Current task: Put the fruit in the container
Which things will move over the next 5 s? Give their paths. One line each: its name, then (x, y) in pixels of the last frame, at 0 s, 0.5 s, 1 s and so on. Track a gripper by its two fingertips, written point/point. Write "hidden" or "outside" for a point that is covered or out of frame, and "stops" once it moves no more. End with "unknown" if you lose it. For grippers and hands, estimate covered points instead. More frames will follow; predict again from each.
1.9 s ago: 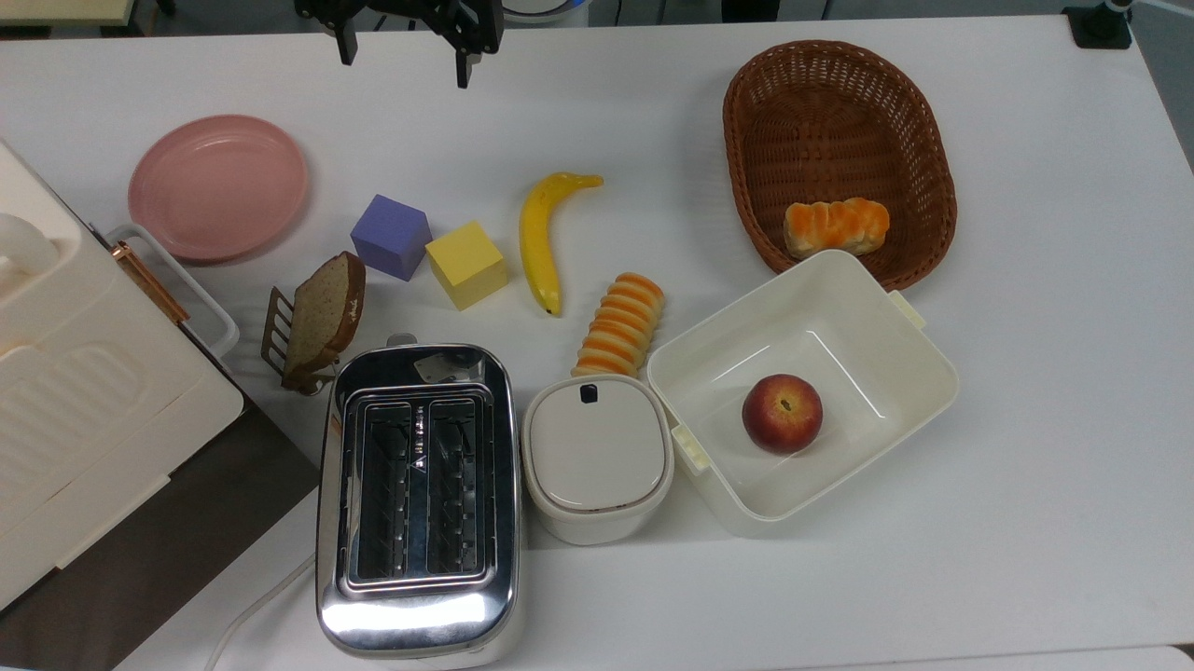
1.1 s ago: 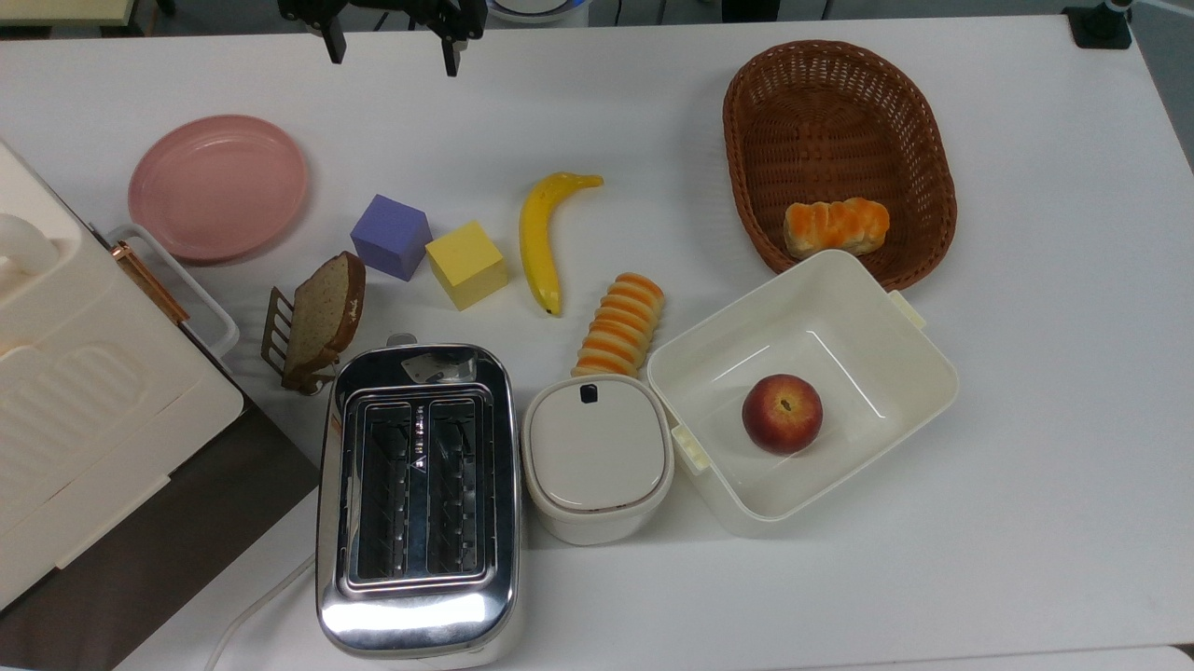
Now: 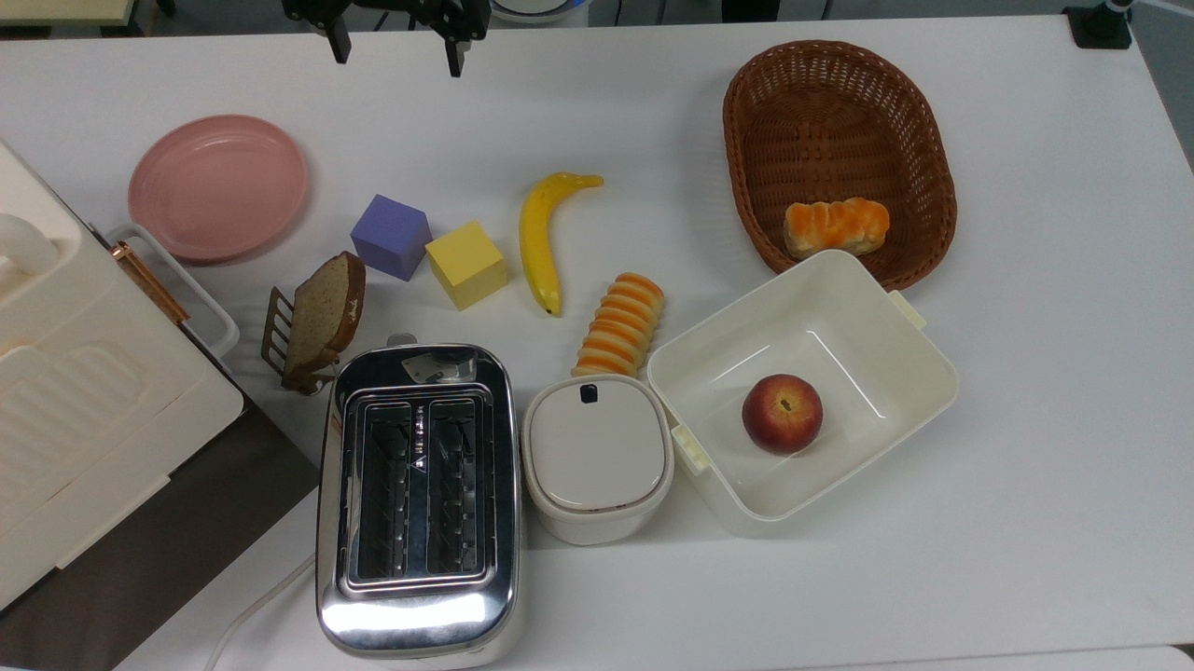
gripper: (347, 58)/(451, 70) (347, 58)/(451, 71) (350, 61)/(453, 73) (424, 84)/(519, 92) (471, 117)/(558, 126) (504, 157)/(587, 165) (505, 180)/(582, 191) (502, 199)/(577, 211) (501, 203)/(574, 216) (500, 209)/(573, 221) (506, 216)/(561, 225)

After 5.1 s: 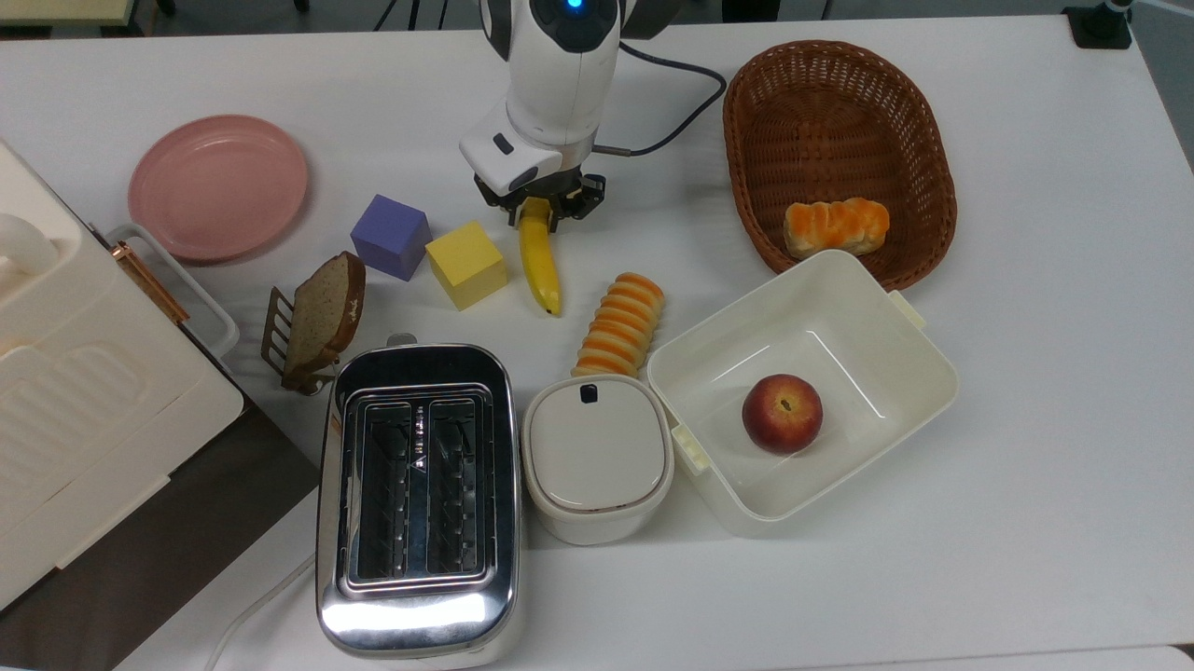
yellow banana: (543, 235) (543, 235) (548, 217) (606, 209) (685, 251) (739, 308) (749, 344) (757, 362) (737, 409) stops
gripper: (512, 218)/(555, 225) (520, 222)/(547, 226) (521, 207)/(551, 212) (555, 196)/(590, 202) (656, 241)/(694, 245) (709, 295)/(747, 297) (714, 339)/(752, 341) (722, 353)/(759, 355) (701, 350)/(785, 352) (664, 302)/(768, 314) outside/(538, 8)

